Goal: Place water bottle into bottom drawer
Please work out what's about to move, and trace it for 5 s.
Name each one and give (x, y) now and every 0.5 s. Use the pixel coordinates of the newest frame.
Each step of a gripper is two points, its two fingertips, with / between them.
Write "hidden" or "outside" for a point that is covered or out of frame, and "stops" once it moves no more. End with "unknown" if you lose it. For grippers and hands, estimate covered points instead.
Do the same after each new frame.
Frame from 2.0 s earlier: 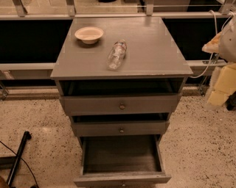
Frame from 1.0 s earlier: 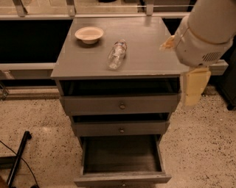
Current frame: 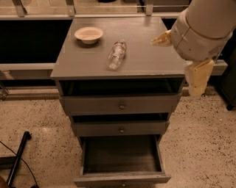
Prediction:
clear plastic water bottle: (117, 55) (117, 55) (117, 55) (117, 55) (117, 55) (117, 55) (117, 55) (121, 51) (132, 42) (178, 38) (187, 64)
robot gripper with yellow fingers: (151, 43)/(195, 99) (137, 41)/(178, 81) (119, 43)/(161, 65) (109, 44)/(150, 61) (100, 46)/(141, 59) (100, 52)/(133, 62) (107, 61)/(125, 66) (110, 57)/(127, 64) (119, 46)/(133, 59) (157, 41)/(169, 57) (165, 66)/(175, 80)

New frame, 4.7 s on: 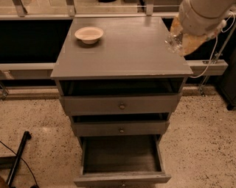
clear plastic water bottle: (194, 36) (184, 78) (174, 120) (163, 121) (159, 123) (144, 137) (136, 147) (134, 152) (138, 151) (138, 154) (137, 157)
robot gripper with yellow fingers: (169, 40)/(181, 56) (162, 79)/(172, 93) (155, 118)/(163, 129) (148, 117)/(155, 133) (145, 119)/(153, 134) (133, 132)/(138, 147) (125, 143)/(130, 156) (124, 149)/(129, 161) (128, 148)/(131, 160) (127, 151)/(131, 162) (127, 154)/(130, 163)

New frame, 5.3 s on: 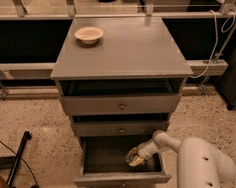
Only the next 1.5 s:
clear plastic water bottle: (136, 159) (140, 163) (138, 165) (136, 167)
robot gripper with yellow fingers: (126, 156)/(129, 164) (129, 156)/(131, 167) (129, 152)/(133, 172) (129, 148)/(135, 176)

